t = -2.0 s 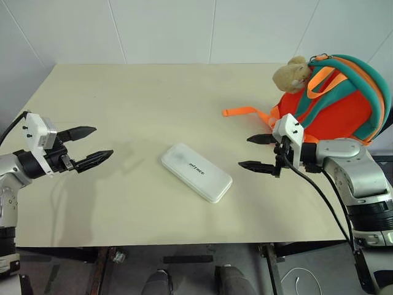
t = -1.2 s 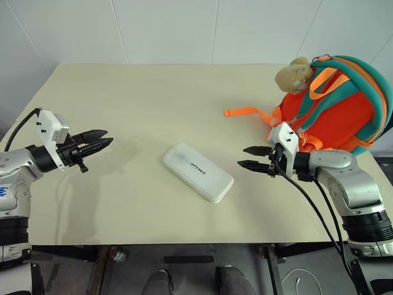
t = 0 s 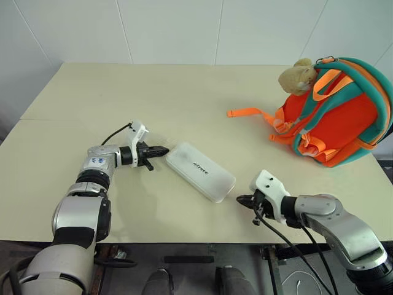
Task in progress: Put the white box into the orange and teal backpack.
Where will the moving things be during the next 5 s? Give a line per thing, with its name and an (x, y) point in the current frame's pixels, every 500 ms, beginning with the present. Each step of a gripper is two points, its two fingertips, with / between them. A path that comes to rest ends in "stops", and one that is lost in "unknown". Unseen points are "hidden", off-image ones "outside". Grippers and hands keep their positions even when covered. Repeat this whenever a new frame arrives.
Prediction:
white plastic box: (201, 172) (202, 173) (201, 177) (204, 181) (205, 185) (204, 185) (204, 184) (206, 184) (207, 184) (208, 183) (210, 183)
left gripper: (170, 151)/(168, 149) (171, 153)/(170, 151) (166, 166)/(165, 164) (166, 179)/(165, 178) (165, 180)/(163, 178) (161, 170)/(156, 169) (162, 165)/(155, 165) (173, 171)/(165, 170) (181, 174)/(174, 173) (182, 176)/(176, 175) (183, 178)/(177, 178)
right gripper: (236, 199)/(237, 197) (228, 197)/(229, 195) (235, 193)/(236, 191) (241, 189)/(243, 187) (244, 192)/(247, 186) (247, 191)/(253, 174) (248, 190)/(257, 167) (246, 188)/(254, 166) (244, 187)/(252, 166) (245, 185)/(255, 164) (247, 183)/(257, 162)

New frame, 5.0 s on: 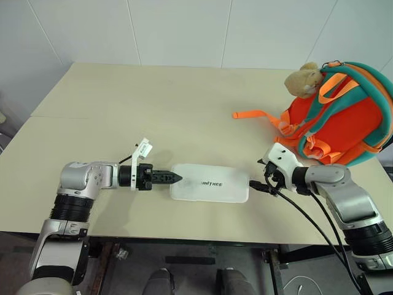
white plastic box: (210, 183) (210, 178) (209, 165) (207, 154) (206, 143) (206, 134) (182, 118) (145, 100) (138, 95) (138, 100) (137, 108)
orange and teal backpack: (343, 114) (343, 114) (340, 112) (339, 111) (338, 111) (338, 109) (329, 106) (286, 109) (247, 122) (237, 135) (240, 140)
beige plush zipper charm: (303, 81) (303, 81) (301, 80) (299, 79) (297, 78) (298, 77) (287, 73) (237, 77) (192, 104) (186, 131) (193, 146)
left gripper: (183, 178)/(177, 178) (184, 173)/(179, 173) (180, 160)/(175, 161) (175, 150)/(170, 152) (171, 141)/(166, 143) (169, 134)/(164, 136) (148, 120)/(144, 124) (114, 103)/(111, 108) (108, 98)/(105, 102) (106, 102)/(103, 105) (101, 109)/(97, 110)
right gripper: (247, 183)/(257, 162) (249, 179)/(260, 160) (261, 164)/(277, 149) (277, 148)/(297, 137) (294, 132)/(317, 126) (290, 105)/(313, 103) (282, 97)/(293, 97) (233, 92)/(238, 93) (208, 118)/(212, 116) (213, 151)/(217, 148) (226, 172)/(229, 169)

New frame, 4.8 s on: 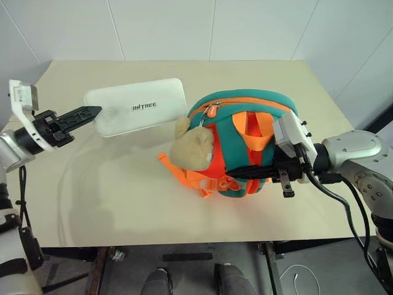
white plastic box: (137, 108) (138, 109) (140, 111) (153, 116) (174, 124) (207, 131) hidden hidden hidden hidden hidden
beige plush zipper charm: (192, 146) (195, 146) (197, 145) (197, 143) (196, 140) (191, 140) (189, 138) (191, 137) (195, 138) (200, 138) (174, 129)
left gripper: (102, 108)/(98, 111) (100, 111)/(95, 109) (97, 113)/(92, 107) (111, 117)/(106, 107) (134, 122)/(132, 107) (180, 127)/(181, 114) (203, 130)/(204, 118) (173, 141)/(172, 118) (183, 140)/(180, 121) (206, 135)/(201, 125) (178, 124)/(173, 117)
right gripper: (225, 173)/(229, 170) (226, 171)/(230, 168) (227, 169)/(231, 166) (227, 167)/(231, 164) (225, 165)/(229, 162) (221, 165)/(225, 162) (219, 164)/(223, 161) (218, 163)/(222, 161) (218, 163)/(221, 160) (217, 162)/(221, 160) (216, 170)/(220, 167)

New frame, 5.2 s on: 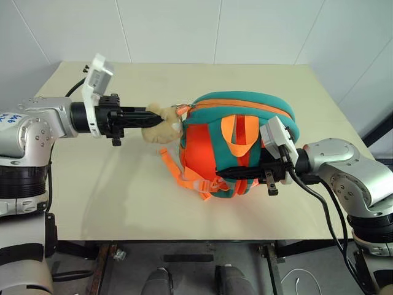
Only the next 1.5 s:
beige plush zipper charm: (162, 125) (147, 149) (161, 157) (164, 152)
left gripper: (165, 119)/(160, 112) (150, 145)/(148, 141) (165, 154)/(163, 149) (150, 147)/(141, 135)
right gripper: (216, 173)/(219, 171) (216, 174)/(219, 171) (216, 173)/(219, 170) (249, 177)/(256, 153)

